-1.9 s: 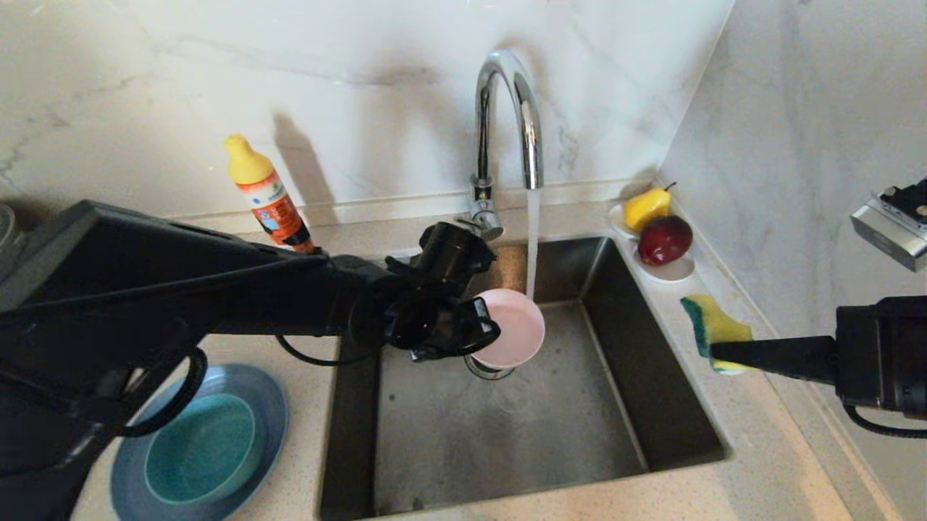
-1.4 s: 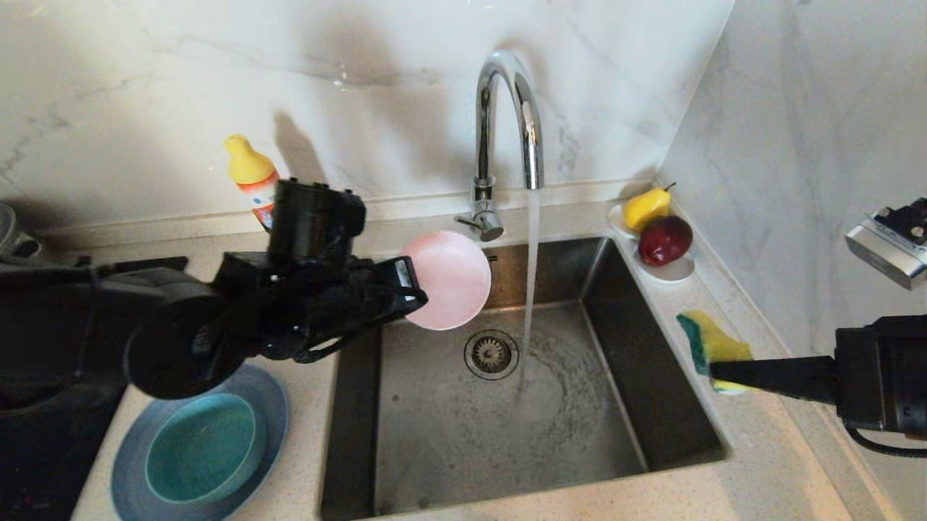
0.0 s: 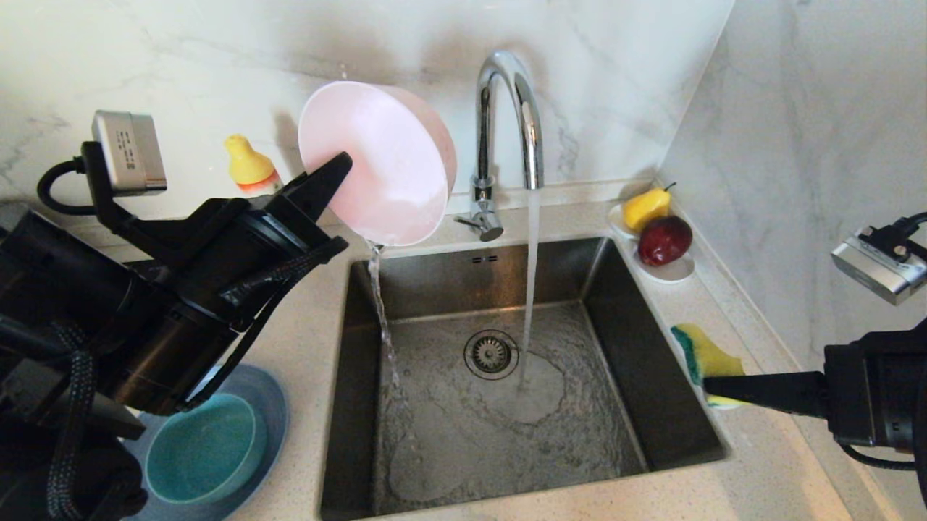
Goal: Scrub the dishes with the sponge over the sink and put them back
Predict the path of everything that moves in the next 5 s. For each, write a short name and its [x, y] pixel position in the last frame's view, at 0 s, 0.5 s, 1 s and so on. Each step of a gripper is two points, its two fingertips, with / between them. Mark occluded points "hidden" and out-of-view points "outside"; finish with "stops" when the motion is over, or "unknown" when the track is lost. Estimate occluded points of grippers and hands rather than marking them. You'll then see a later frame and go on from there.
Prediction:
pink bowl: [378, 164] [368, 192] [244, 188] [104, 244] [72, 286] [66, 321] [67, 334] stops
yellow and green sponge: [710, 365] [711, 365] [720, 371] [717, 385] [713, 390] stops
robot's left gripper: [340, 161]/[340, 161] [339, 194]/[339, 194] [213, 194]/[214, 194] [44, 283]/[45, 282] [19, 338]/[20, 337] [22, 366]/[23, 365] [20, 375]/[41, 349] outside/[16, 272] [55, 343]/[56, 342] [93, 471]/[120, 457] [88, 504]/[161, 467]
robot's right gripper: [712, 383]/[712, 383] [713, 382]/[714, 383] [723, 387]/[724, 387] [720, 405]/[721, 405] [719, 417]/[720, 418] [717, 421]/[718, 421] [709, 414]/[710, 414] stops

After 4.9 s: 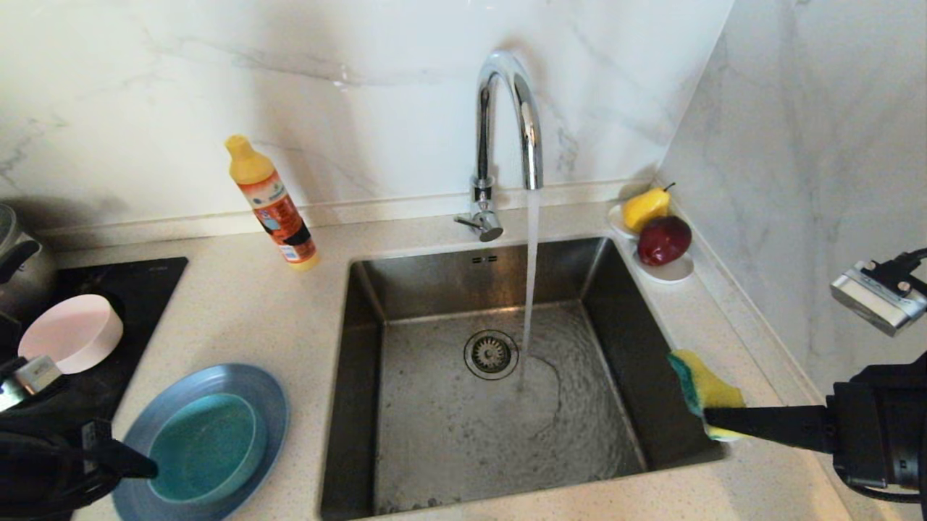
teal bowl: [206, 449] [206, 449] [197, 448] [190, 447] [186, 447] [178, 438] [166, 421] [134, 381] [165, 335] [271, 322] [399, 322]
blue plate: [200, 447] [200, 447] [192, 449] [186, 450] stops
yellow and green sponge: [707, 394] [711, 394] [710, 394] [709, 396] [709, 398] [707, 398] [705, 396] [704, 397] [708, 396] [717, 394] [728, 393]
robot's left gripper: [85, 503]/[151, 470] [105, 501]/[186, 457] [127, 486]/[208, 440] [117, 474]/[200, 428] [108, 471]/[193, 422] [123, 461]/[170, 434] [131, 449]/[133, 448] [104, 414]/[106, 413] [107, 357]/[110, 356] [292, 337]/[294, 336] [426, 338]/[428, 337]
robot's right gripper: [711, 413]/[712, 413] [714, 413]/[715, 413] [714, 414]/[714, 414] [713, 415]/[713, 416] [712, 419]/[713, 419] [712, 418]/[713, 418] [710, 415]/[710, 415] [709, 416]/[710, 416] [714, 416]/[715, 416] [722, 410]/[723, 411] [734, 411]/[734, 412]

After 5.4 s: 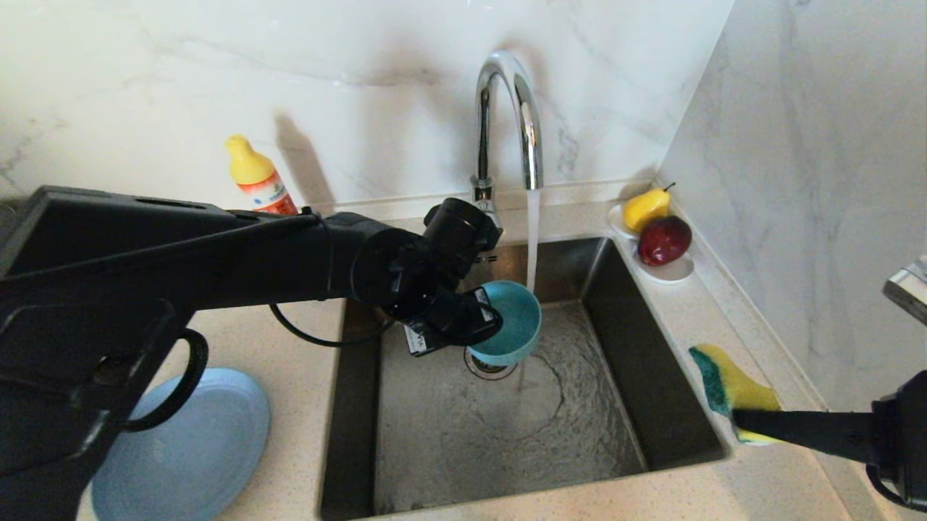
teal bowl: [501, 323] [519, 317] [523, 320] [521, 322] [483, 297] [440, 248] [421, 201] [403, 147] [377, 106] [382, 146] [389, 274]
yellow and green sponge: [736, 392] [740, 392] [737, 392] [737, 391] [737, 392] [730, 396] [720, 399] [716, 403] [712, 411] [715, 403] [716, 391]
robot's left gripper: [464, 336]/[465, 335] [483, 329]/[484, 329] [486, 332]/[488, 331] [488, 335]/[489, 334] [446, 317]/[447, 316] [384, 260]/[386, 259] [372, 207]/[374, 207] [368, 148]/[370, 147] [345, 106]/[347, 106] [339, 115]/[341, 114] [359, 268]/[361, 268]
robot's right gripper: [739, 413]/[740, 414] [744, 413]/[745, 413] [741, 413]/[742, 413] [742, 411]/[743, 411] [742, 413]/[742, 414] [736, 417]/[736, 417] [723, 417]/[724, 417] [718, 421]/[718, 421] [718, 430]/[718, 430] [716, 425]/[716, 426] [730, 407]/[730, 407]

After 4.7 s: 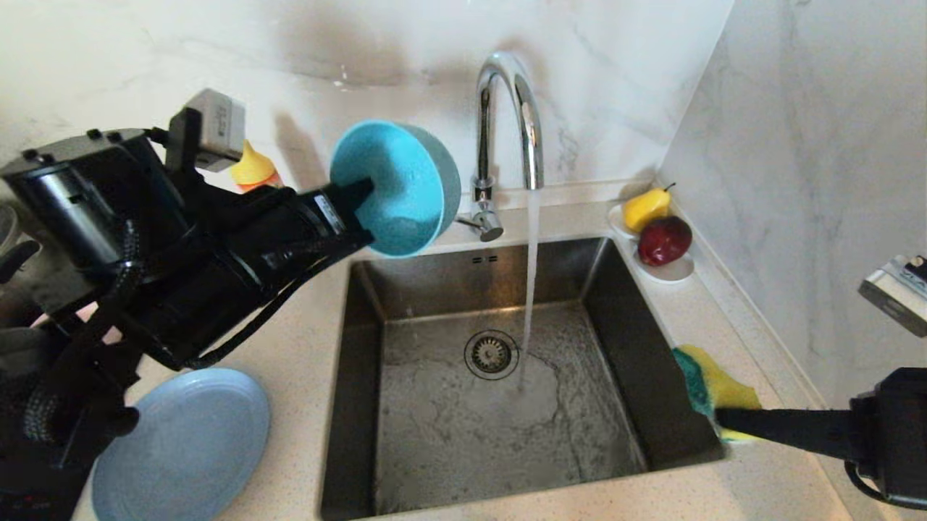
teal bowl: [395, 188] [383, 348] [427, 336] [445, 325] [450, 321] [452, 329] [453, 336] [455, 343] [453, 341] [454, 334] [456, 326]
yellow and green sponge: [718, 394] [714, 388] [634, 356] [522, 329] [484, 321] [480, 324] [476, 327] [473, 330] [485, 335] [489, 355] [452, 373]
robot's left gripper: [363, 188]/[365, 187] [351, 339]/[353, 340] [385, 320]/[387, 320] [403, 308]/[405, 308] [407, 304]/[409, 304] [407, 321]/[409, 321] [408, 328]/[410, 328] [410, 320]/[412, 321] [406, 322]/[408, 322] [409, 312]/[411, 312] [411, 305]/[413, 305]
robot's right gripper: [722, 412]/[723, 412] [723, 412]/[723, 412] [639, 379]/[640, 379] [523, 345]/[524, 345] [482, 333]/[484, 333] [495, 305]/[497, 306] [481, 299]/[483, 300] [477, 338]/[478, 338] [510, 341]/[511, 341] [500, 378]/[501, 378] [447, 400]/[448, 400]

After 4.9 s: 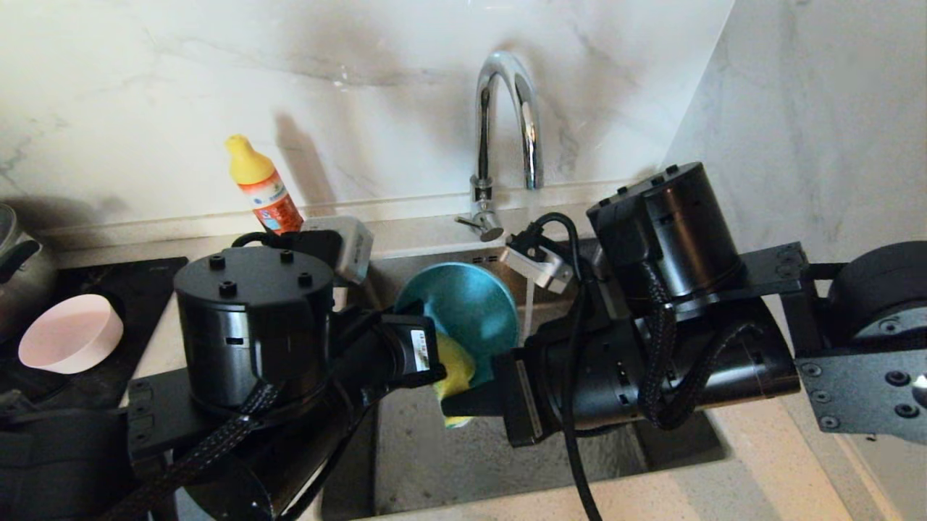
teal bowl: [456, 326] [456, 326] [452, 326] [446, 320] [470, 352] [496, 336] [516, 306] [517, 297] [509, 297] [491, 295] [465, 283]
yellow and green sponge: [449, 376] [473, 351] [503, 313] [548, 299] [672, 310] [748, 321] [789, 329] [795, 334] [794, 344] [791, 356] [784, 372]
robot's left gripper: [411, 306]/[413, 306] [411, 306]/[413, 306] [407, 308]/[409, 308] [401, 302]/[403, 302] [429, 339]/[431, 339] [458, 345]/[460, 345] [480, 312]/[482, 311] [483, 307]/[485, 306] [481, 314]/[482, 313] [478, 315]/[479, 315] [429, 292]/[430, 292]
robot's right gripper: [451, 400]/[453, 400] [480, 375]/[482, 375] [534, 324]/[535, 324] [571, 315]/[572, 316] [673, 319]/[673, 319] [766, 346]/[766, 346] [793, 346]/[793, 346] [799, 352]/[800, 352] [801, 357]/[801, 357] [798, 368]/[798, 368] [787, 391]/[788, 391]

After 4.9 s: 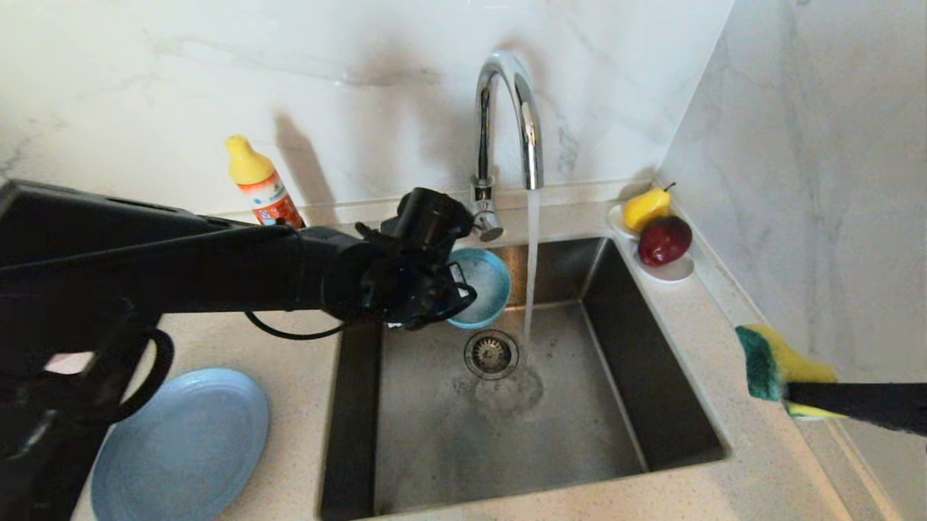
teal bowl: [469, 288] [434, 253] [409, 208] [370, 152] [353, 129] [353, 155] [337, 249] [199, 292] [82, 343] [14, 399] [1, 440]
yellow and green sponge: [786, 370] [766, 381] [748, 385] [751, 387] [753, 396] [756, 404] [755, 423] [753, 425] [729, 411] [713, 401] [708, 399]
robot's left gripper: [435, 298]/[436, 297] [396, 254]/[398, 253] [372, 205]/[374, 204] [337, 158]/[339, 157] [316, 131]/[317, 130] [329, 162]/[331, 161] [311, 250]/[313, 249] [144, 320]/[146, 319] [13, 387]/[15, 385] outside outside
robot's right gripper: [790, 387]/[790, 387] [771, 399]/[772, 400] [748, 400]/[748, 401] [753, 404]/[754, 404] [754, 414]/[754, 415] [762, 418]/[762, 419] [758, 441]/[759, 441] [760, 444]/[761, 444] [735, 427]/[736, 427] [713, 413]/[714, 414] [708, 413]/[709, 414]

